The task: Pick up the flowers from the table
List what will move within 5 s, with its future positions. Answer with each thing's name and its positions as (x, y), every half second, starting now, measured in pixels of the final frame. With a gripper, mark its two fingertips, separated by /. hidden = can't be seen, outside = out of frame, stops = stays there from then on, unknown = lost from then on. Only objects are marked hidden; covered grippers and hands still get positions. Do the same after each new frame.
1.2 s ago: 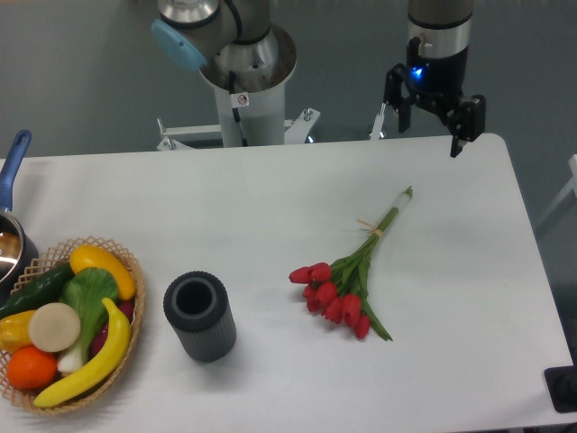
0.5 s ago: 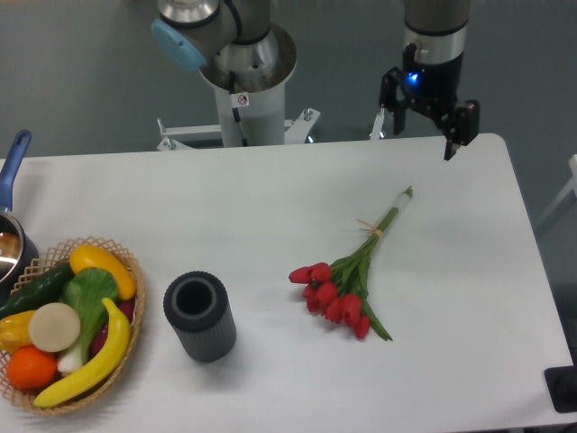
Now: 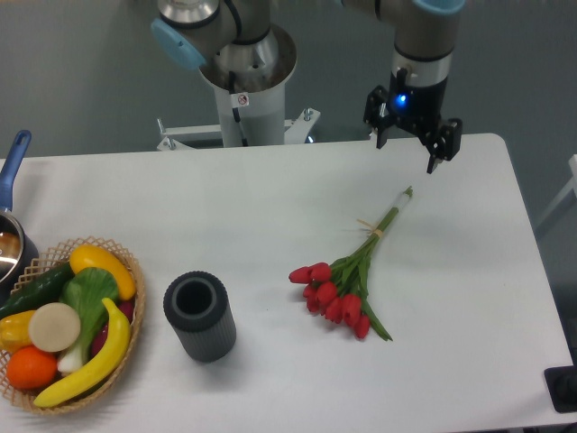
dark grey ribbed vase: (199, 317) (199, 317) (199, 317) (199, 317) (199, 317) (199, 317) (199, 317) (199, 317) (199, 317) (197, 311) (193, 302)
gripper: (429, 168)/(382, 146) (417, 195)/(374, 171) (414, 236)/(370, 214) (409, 247)/(367, 224) (395, 255)/(356, 230) (388, 263)/(350, 237) (384, 263)/(347, 237) (381, 262)/(345, 236) (378, 262)/(348, 241) (371, 259)/(354, 247) (370, 259)/(359, 251)

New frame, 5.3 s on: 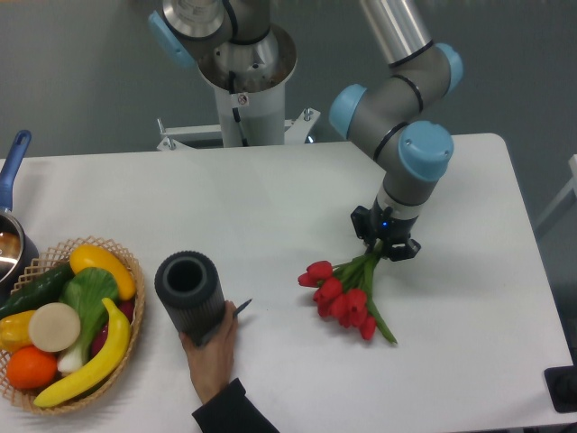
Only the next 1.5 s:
bunch of red tulips: (357, 276) (397, 273) (405, 257) (420, 237)
gripper: (376, 259)/(365, 252) (421, 251)/(408, 244) (420, 242)/(404, 236) (430, 232)/(411, 226)

